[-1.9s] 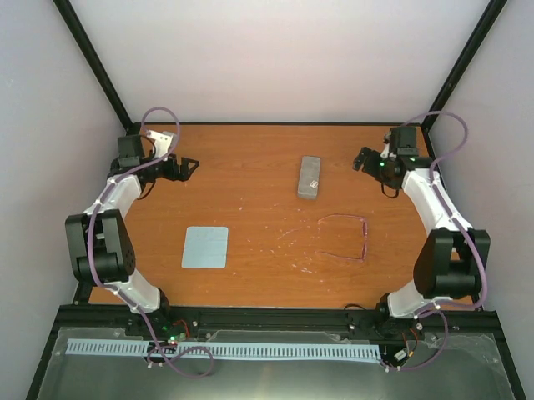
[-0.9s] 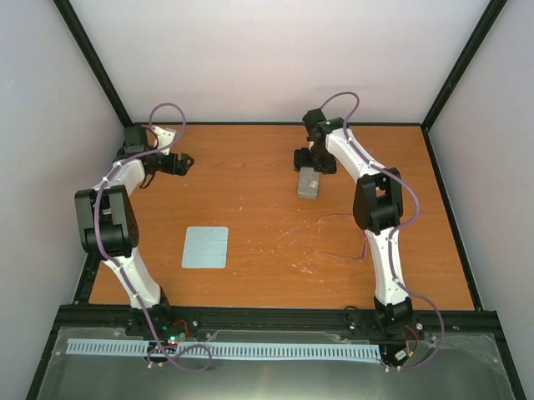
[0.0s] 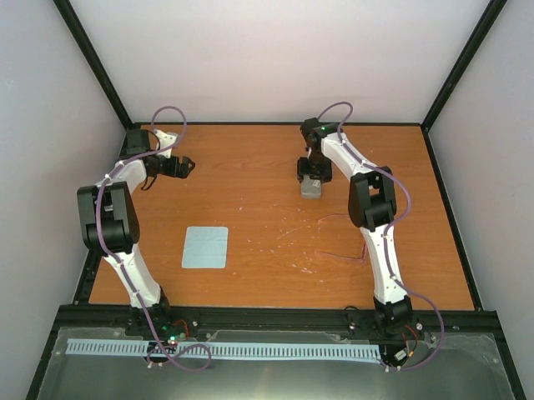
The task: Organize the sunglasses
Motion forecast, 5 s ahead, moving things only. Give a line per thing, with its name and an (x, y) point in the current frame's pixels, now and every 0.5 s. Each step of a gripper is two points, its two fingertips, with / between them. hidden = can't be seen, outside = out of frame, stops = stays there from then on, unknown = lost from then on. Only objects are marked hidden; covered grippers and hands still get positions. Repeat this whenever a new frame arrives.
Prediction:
grey glasses case with green lining: (311, 177) (292, 187) (277, 190) (268, 186) (264, 183) (265, 181) (266, 179) (268, 187) (266, 195) stops
robot's left gripper: (172, 160)/(195, 165) (210, 163)/(227, 169) (240, 170)/(250, 176) (246, 174)/(255, 179) (249, 175)/(257, 180) (248, 177)/(256, 184) (244, 194)/(255, 201) (241, 177)/(250, 185) (244, 173)/(251, 179) (248, 170)/(252, 175) (244, 174)/(249, 179)
robot's right gripper: (301, 182)/(319, 183) (287, 191)/(302, 194) (274, 192)/(285, 199) (262, 185)/(271, 192) (261, 186)/(270, 193) (261, 186)/(270, 195) (265, 167)/(272, 175) (269, 191)/(279, 197) (267, 193)/(276, 199) stops

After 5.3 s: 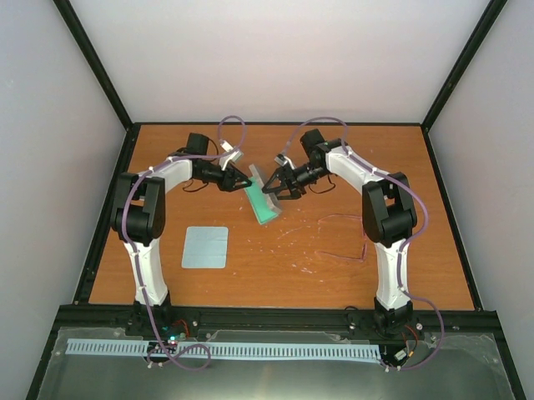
grey glasses case with green lining: (263, 195) (262, 198) (263, 197) (261, 192) (254, 185) (254, 179) (255, 179) (255, 182) stops
robot's left gripper: (246, 179)/(250, 184) (251, 179)/(253, 181) (253, 185)/(253, 185) (242, 186)/(242, 186) (231, 183)/(232, 183) (232, 176)/(233, 176) (230, 180)/(236, 182) (231, 186)/(241, 189) (215, 187)/(230, 190) (178, 189)/(190, 189) (174, 198)/(186, 199)
robot's right gripper: (264, 192)/(271, 198) (263, 194)/(271, 200) (263, 195)/(272, 202) (277, 189)/(293, 198) (292, 199)/(293, 200) (288, 201)/(288, 201) (280, 196)/(280, 196) (279, 194)/(279, 194) (287, 195)/(293, 196) (238, 213)/(247, 211) (226, 225)/(233, 222)

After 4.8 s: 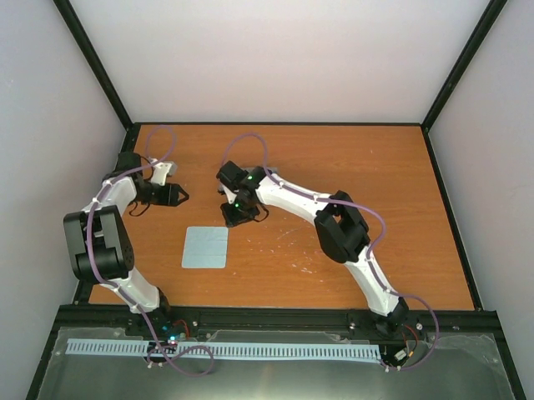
robot's left gripper: (175, 196)/(187, 197) (175, 198)/(186, 198) (176, 200)/(188, 201) (179, 211)/(190, 212) (181, 222)/(189, 224) (187, 228)/(194, 232) (191, 228)/(191, 228) (193, 223)/(193, 223) stops
robot's right gripper: (228, 226)/(236, 223) (222, 225)/(230, 222) (222, 234)/(230, 231) (226, 236)/(227, 236) (225, 238)/(226, 237) (225, 237)/(226, 237) (226, 236)/(226, 236) (230, 224)/(231, 224) (220, 223)/(228, 220) (223, 229)/(230, 226) (223, 233)/(223, 233)

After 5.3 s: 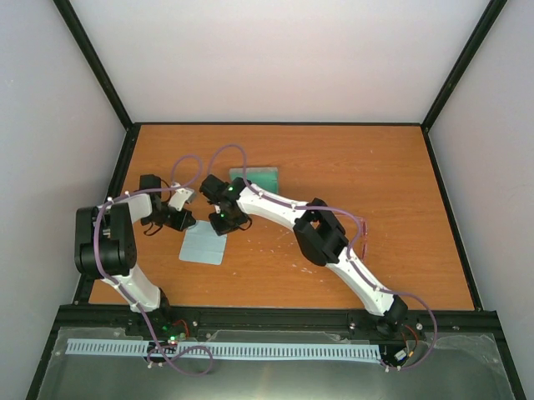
light blue cleaning cloth: (204, 242) (213, 230) (214, 224) (214, 224) (214, 225) (214, 225) (214, 225) (214, 225) (215, 226) (215, 230) (215, 232)
robot's left gripper: (194, 222)/(195, 222) (197, 207)/(197, 207) (199, 207)/(199, 207) (199, 210)/(199, 210) (198, 212)/(198, 212) (198, 212)/(198, 212) (198, 213)/(199, 213) (198, 211)/(198, 211) (200, 217)/(200, 217) (201, 221)/(201, 221) (199, 231)/(200, 231)
robot's right gripper: (225, 231)/(225, 231) (235, 210)/(235, 210) (233, 213)/(237, 211) (225, 206)/(231, 204) (225, 211)/(236, 207) (226, 210)/(236, 207) (229, 210)/(229, 210) (230, 212)/(231, 211) (231, 211)/(231, 211) (232, 222)/(233, 222) (230, 230)/(235, 227)

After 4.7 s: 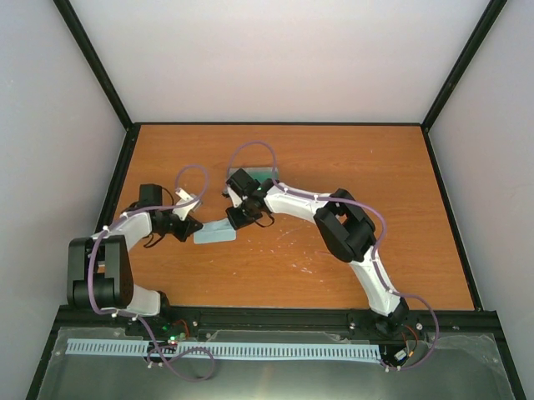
light blue cleaning cloth: (215, 232) (214, 233) (214, 233) (214, 233) (214, 233) (214, 233) (213, 233) (213, 233) (215, 226) (226, 215) (243, 201)
robot's left gripper: (201, 226)/(201, 226) (199, 231)/(199, 231) (197, 234)/(202, 242) (191, 215)/(199, 222) (192, 217)/(199, 221) (190, 220)/(199, 226) (188, 225)/(196, 230) (196, 227)/(198, 228) (201, 225)/(202, 226) (213, 206)/(213, 206) (233, 196)/(233, 196)
robot's right gripper: (232, 224)/(233, 224) (233, 232)/(239, 229) (225, 216)/(237, 212) (229, 224)/(241, 217) (227, 231)/(239, 223) (231, 230)/(233, 228) (231, 229)/(232, 229) (230, 229)/(230, 228) (232, 224)/(232, 223) (245, 213)/(245, 213) (259, 198)/(259, 198)

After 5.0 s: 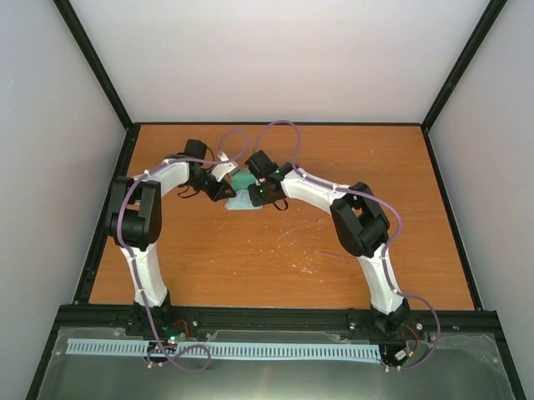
light blue cleaning cloth: (244, 200) (251, 189) (252, 188) (254, 188) (261, 188) (266, 188) stops
pink sunglasses: (347, 238) (347, 238) (347, 238) (347, 238) (347, 238) (347, 238) (347, 238) (347, 238) (364, 241) (353, 237) (350, 236)
robot's left gripper: (234, 194)/(234, 195) (237, 186)/(238, 186) (241, 180)/(241, 180) (246, 181)/(248, 183) (240, 182)/(246, 188) (238, 181)/(246, 188) (234, 171)/(243, 178) stops
robot's right gripper: (260, 198)/(260, 198) (267, 181)/(268, 181) (271, 187)/(272, 187) (272, 191)/(275, 191) (270, 191)/(283, 189) (278, 179)/(294, 177) (348, 187)/(364, 187) (360, 218)/(374, 219) (354, 231)/(367, 233) (360, 215)/(376, 217) (362, 234)/(378, 237)

